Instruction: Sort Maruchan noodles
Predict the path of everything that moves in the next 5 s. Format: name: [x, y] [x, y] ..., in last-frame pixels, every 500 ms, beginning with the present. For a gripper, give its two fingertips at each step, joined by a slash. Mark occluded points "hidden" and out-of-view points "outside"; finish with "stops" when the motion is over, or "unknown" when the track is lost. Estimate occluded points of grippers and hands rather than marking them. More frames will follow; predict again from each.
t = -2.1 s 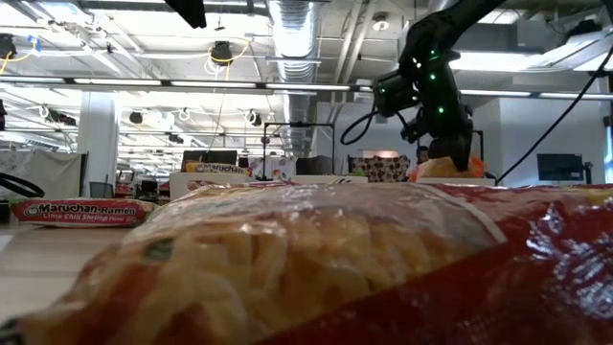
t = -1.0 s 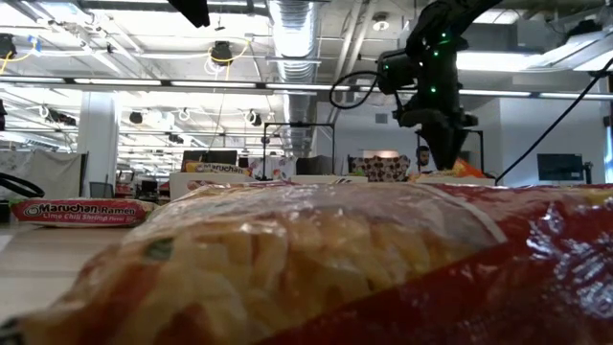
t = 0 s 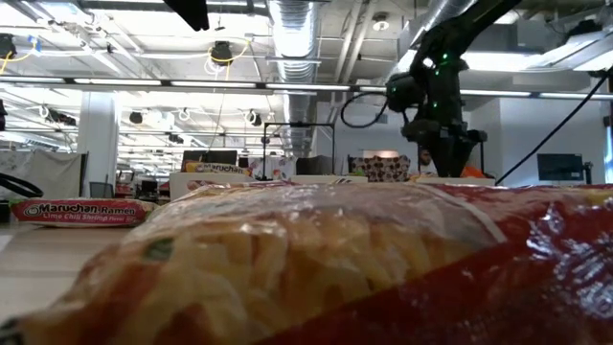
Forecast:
robot's left gripper: [202, 29]/[208, 29] [200, 34]/[207, 33] [200, 34]/[206, 34] [200, 37]/[206, 34] [169, 34]/[173, 26] [152, 17]/[153, 8] [147, 10]/outside [146, 10]/outside [145, 10]/outside [142, 8]/outside [144, 1]/outside
robot's right gripper: [447, 180]/[459, 180] [445, 200]/[456, 198] [448, 196]/[458, 193] [441, 162]/[453, 163] [440, 138]/[452, 142] [480, 115]/[493, 121] outside/[461, 8] outside outside/[591, 18] [541, 16]/[560, 88] [481, 108]/[523, 200]

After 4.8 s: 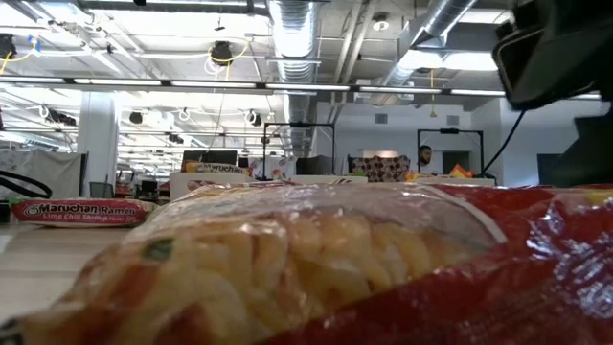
dark red ramen packet: [364, 273] [364, 273] [364, 273] [364, 273] [362, 271] [314, 250] [291, 192] [293, 112] [296, 32] [300, 0] [313, 0]
robot's left gripper: [144, 3]/outside [145, 1]/outside [145, 1]/outside [151, 1]/outside outside [157, 3]/outside [153, 10]/outside outside outside outside outside
robot's right gripper: [514, 103]/[548, 190] [452, 116]/[496, 203] [445, 102]/[489, 190] [446, 169]/[516, 281] [384, 202]/[440, 283] [381, 232]/[383, 236] [286, 52]/[287, 54] outside outside outside outside

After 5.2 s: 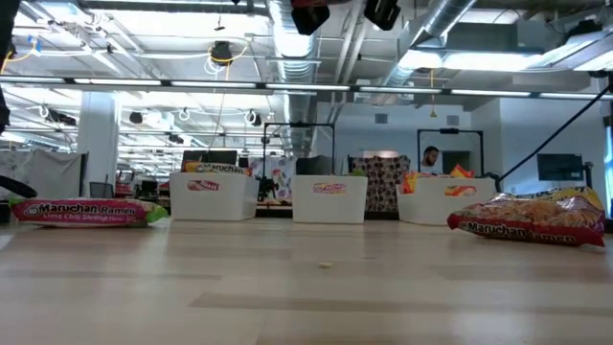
dark red ramen packet: [321, 0] [339, 0] [330, 8] [313, 15] [265, 16] [235, 78] [214, 123] [212, 154] [216, 169] [217, 174] [217, 174]
robot's left gripper: outside outside outside [303, 6]/[303, 6] [260, 10]/[260, 10] [228, 71]/[228, 71] [203, 130]/[203, 130] [206, 145]/[207, 145] [214, 169]/[215, 168] [211, 173]/[218, 170] [220, 147]/[231, 140]

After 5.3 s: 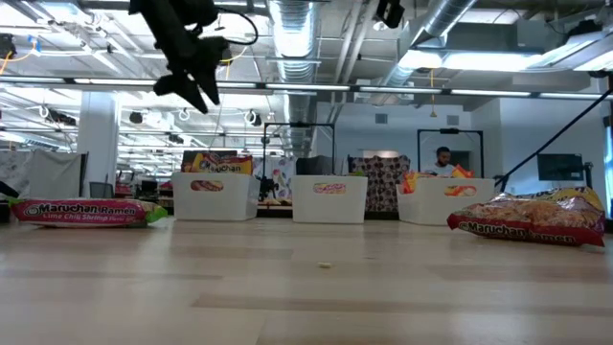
robot's left gripper: [207, 112]/[218, 104] [164, 100]/[174, 87] [127, 97]/[137, 83] [16, 92]/[22, 70] outside outside outside outside outside outside outside

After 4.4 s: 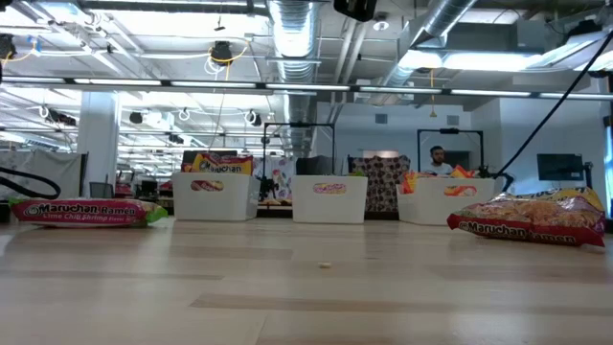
orange chicken ramen packet: hidden hidden hidden hidden hidden [151, 210] [222, 201] [230, 198] stops
robot's left gripper: outside outside outside outside [27, 171]/[27, 171] [172, 170]/[172, 170] [209, 164]/[209, 164] [220, 153]/[220, 153] [219, 154]/[219, 154] [219, 153]/[219, 153] [223, 149]/[223, 149]
robot's right gripper: outside outside outside outside outside outside outside outside/[310, 15] [295, 73]/[288, 104] [270, 127]/[268, 151] [256, 146]/[253, 167]

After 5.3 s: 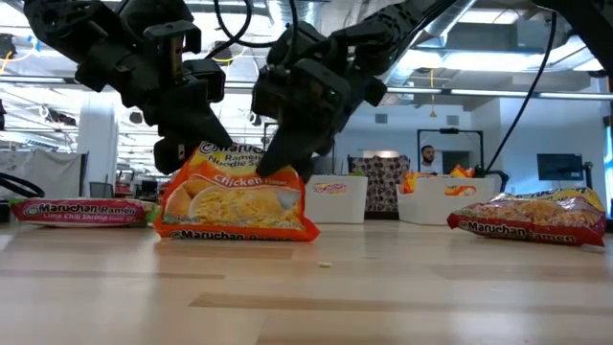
orange chicken ramen packet: [235, 195] [234, 195] [236, 195] [257, 192] [311, 176] [352, 136] [389, 109] [418, 106] [441, 134] [446, 157] [444, 169]
robot's left gripper: [229, 146]/[229, 146] [232, 146]/[232, 146] [234, 143]/[235, 143] [255, 125]/[259, 105] [278, 56]/[278, 37] [285, 41]/[284, 23] [284, 50]/[283, 32] [284, 58]/[285, 41] [284, 64]/[285, 47] [282, 72]/[283, 57] [281, 75]/[282, 60]
robot's right gripper: [259, 167]/[256, 189] [259, 185]/[259, 190] [258, 186]/[258, 187] [274, 182]/[275, 183] [332, 167]/[332, 168] [364, 126]/[364, 127] [397, 98]/[397, 99] [427, 97]/[427, 97] [445, 122]/[445, 122] [453, 148]/[453, 148] [449, 171]/[449, 171]

